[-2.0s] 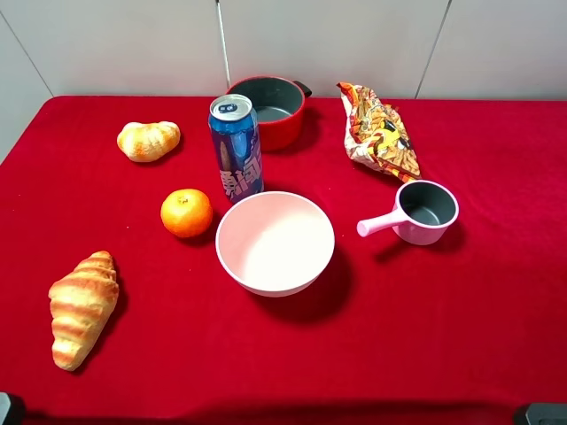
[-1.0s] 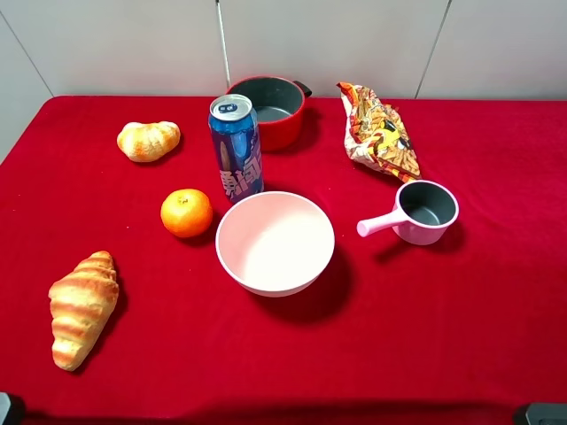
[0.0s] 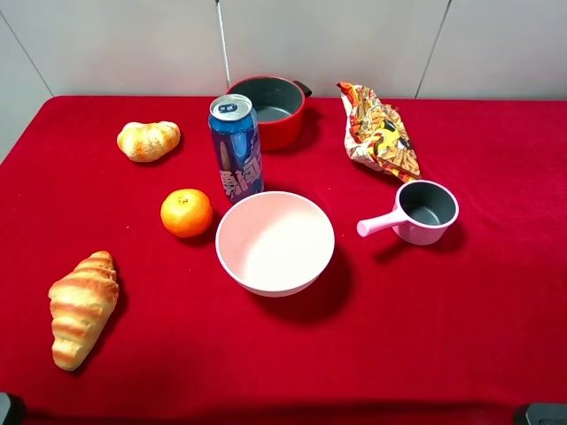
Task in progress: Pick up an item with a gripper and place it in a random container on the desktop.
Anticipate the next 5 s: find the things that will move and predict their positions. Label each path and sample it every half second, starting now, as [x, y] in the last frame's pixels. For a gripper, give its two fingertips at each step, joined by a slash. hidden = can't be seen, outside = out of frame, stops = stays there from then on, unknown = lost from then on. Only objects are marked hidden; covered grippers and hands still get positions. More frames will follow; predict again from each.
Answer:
black robot gripper: outside outside outside [43, 115]/[2, 91] [82, 119]/[25, 93] [126, 138]/[84, 107] [149, 153]/[116, 120] [159, 163]/[130, 129] [159, 163]/[137, 134] [154, 159]/[143, 140] [152, 157]/[144, 142]

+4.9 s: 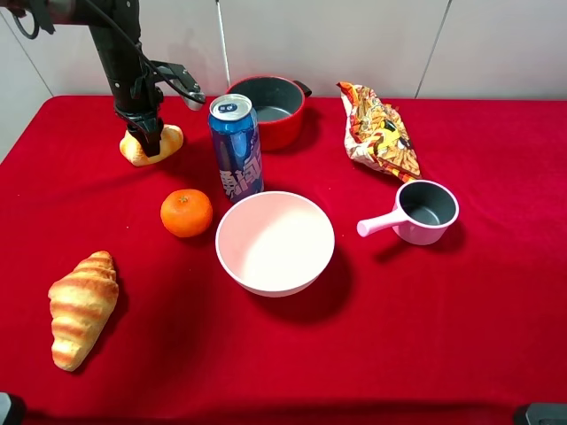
small golden bread roll: [152, 145] [149, 144] [143, 129] [145, 112] [164, 81] [201, 68] [241, 53] [256, 48] [261, 75] [262, 76] [265, 94]
black robot gripper: [152, 157]/[144, 143] [150, 156]/[142, 142] [144, 139]/[135, 126] [147, 122]/[137, 109] [167, 92]/[156, 80] [205, 79]/[193, 69] [246, 67]/[234, 57] [263, 62]/[249, 52] [269, 87]/[254, 77] [272, 89]/[254, 76] [278, 93]/[249, 72]

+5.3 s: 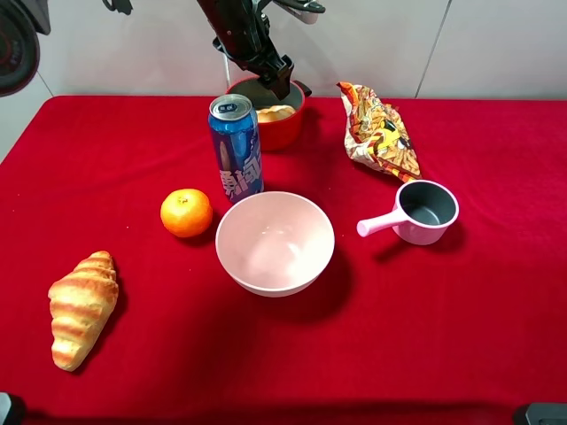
black robot gripper: [283, 97]/[243, 68] [283, 97]/[242, 68] [273, 70]/[226, 40] outside outside outside [62, 74]/[0, 40] outside outside outside outside

